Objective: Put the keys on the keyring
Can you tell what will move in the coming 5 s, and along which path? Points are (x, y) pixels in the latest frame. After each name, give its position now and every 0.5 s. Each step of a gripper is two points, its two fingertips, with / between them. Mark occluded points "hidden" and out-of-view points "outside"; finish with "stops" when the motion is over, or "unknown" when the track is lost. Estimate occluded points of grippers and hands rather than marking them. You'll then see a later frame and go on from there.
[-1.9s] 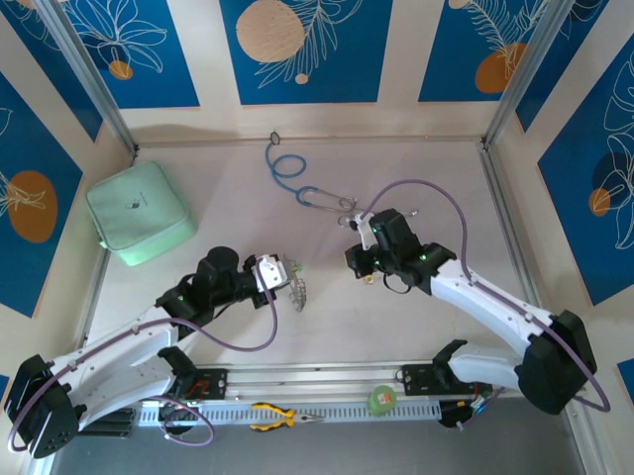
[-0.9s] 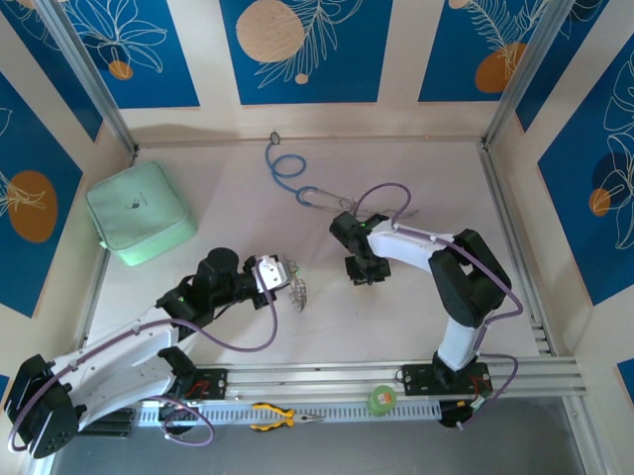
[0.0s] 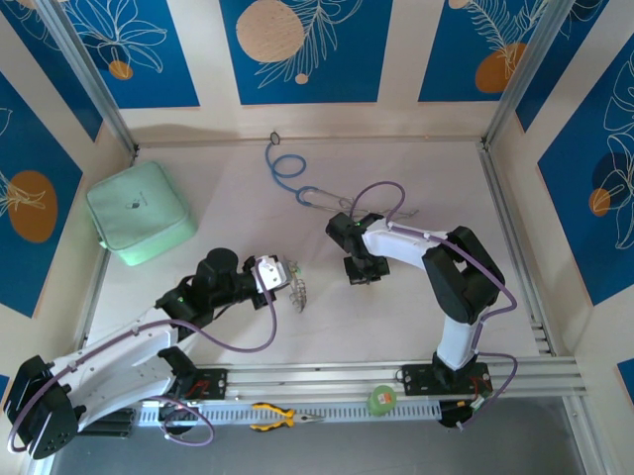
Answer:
key with yellow tag: (369, 280) (369, 280) hidden hidden hidden hidden (327, 283) (315, 284) (309, 285) (306, 286) (304, 284)
robot's right gripper: (377, 271)/(379, 270) (379, 269)/(379, 269) (378, 268)/(378, 268) (378, 268)/(379, 268) (378, 268)/(378, 268) (349, 253)/(349, 253) (332, 267)/(332, 267) (315, 269)/(315, 269) (310, 271)/(310, 271) (309, 270)/(309, 270) (308, 266)/(308, 266)

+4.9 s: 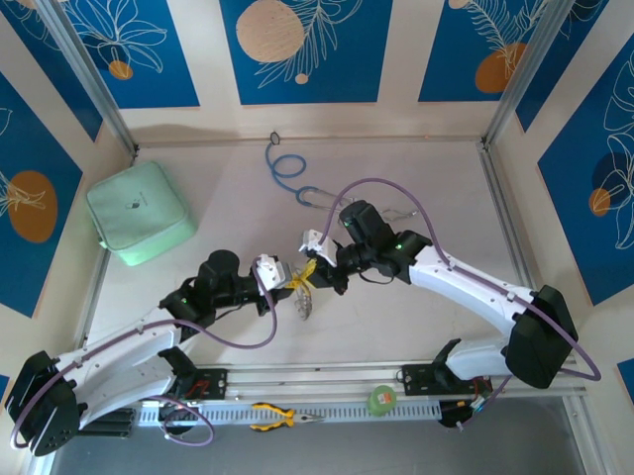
metal keyring plate with rings: (302, 294) (301, 292) (299, 288) (297, 284) (296, 281) (306, 300) stops
key with yellow tag: (304, 285) (304, 279) (305, 274) (307, 272) (309, 270) hidden hidden hidden hidden hidden hidden
robot's left gripper: (299, 283)/(299, 283) (296, 277)/(296, 278) (295, 272)/(295, 273) (293, 270)/(293, 270) (292, 269)/(293, 270) (300, 282)/(300, 282) stops
robot's right gripper: (307, 268)/(308, 268) (310, 261)/(310, 261) (311, 259)/(311, 259) (312, 257)/(312, 257) (316, 257)/(316, 257) (322, 252)/(322, 252) (324, 264)/(324, 263) (320, 264)/(320, 264) (319, 265)/(319, 265) stops

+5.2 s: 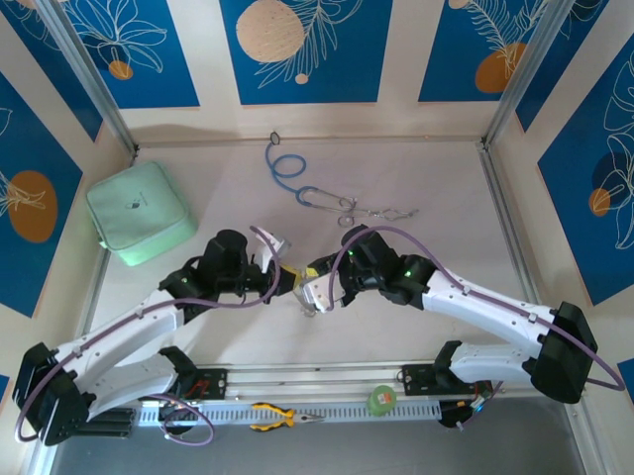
metal keyring plate with rings: (306, 294) (306, 293) (306, 292) (306, 291) (307, 291) (308, 291) (308, 290) (306, 286) (307, 281) stops
robot's left gripper: (298, 278)/(299, 278) (298, 275)/(298, 275) (304, 274)/(304, 274) (304, 273)/(304, 273) (302, 273)/(303, 276) (300, 271)/(301, 277) (303, 273)/(304, 274) (304, 268)/(304, 269) stops
robot's right gripper: (319, 275)/(316, 262) (327, 263)/(329, 252) (314, 272)/(315, 258) (312, 268)/(312, 261) (313, 264)/(313, 264) (320, 259)/(320, 259) (315, 262)/(315, 261) (324, 267)/(325, 250) (321, 255)/(322, 250) (318, 260)/(318, 254) (325, 256)/(326, 245)

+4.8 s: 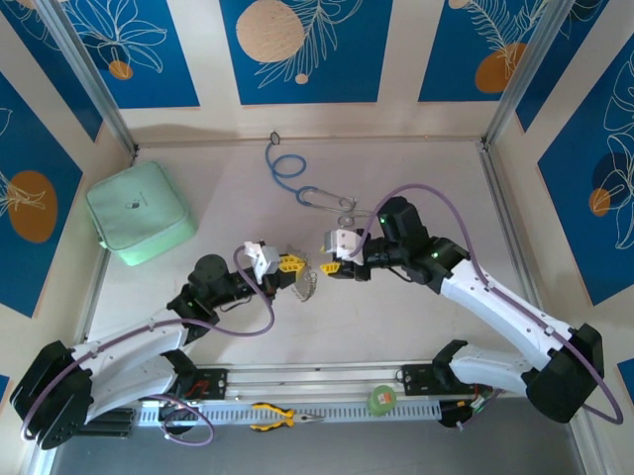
metal keyring plate with rings: (302, 274) (308, 290) (312, 291) (313, 287) (313, 282) (313, 286) (316, 278) (317, 277) stops
key with yellow tag: (298, 275) (300, 283) (301, 285) (302, 286) hidden hidden (310, 272) stops
robot's left gripper: (303, 263)/(303, 263) (306, 272)/(306, 272) (308, 275)/(308, 275) (309, 272)/(310, 278) (307, 267)/(309, 274) (311, 269)/(312, 271) (314, 265)/(314, 265) (318, 261)/(318, 261) (318, 260)/(319, 261) (319, 261)/(319, 262) (313, 254)/(316, 261)
robot's right gripper: (326, 257)/(328, 244) (319, 262)/(320, 251) (314, 265)/(314, 258) (316, 263)/(316, 263) (321, 253)/(321, 253) (320, 260)/(320, 260) (325, 251)/(326, 239) (323, 252)/(323, 246) (328, 250)/(328, 243) (325, 254)/(325, 248) (325, 250)/(325, 250)

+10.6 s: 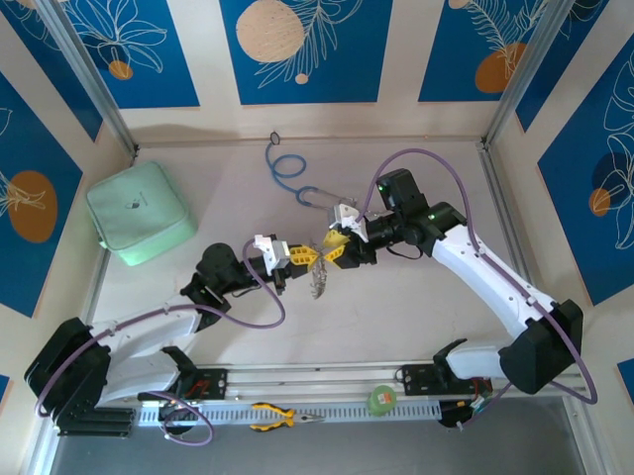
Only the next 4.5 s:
robot's right gripper: (330, 252)/(330, 240) (324, 251)/(325, 246) (327, 248)/(327, 248) (326, 254)/(326, 254) (331, 255)/(332, 243) (329, 254)/(330, 252) (328, 256)/(329, 244) (328, 255)/(329, 244) (325, 251)/(325, 251) (329, 253)/(329, 253)

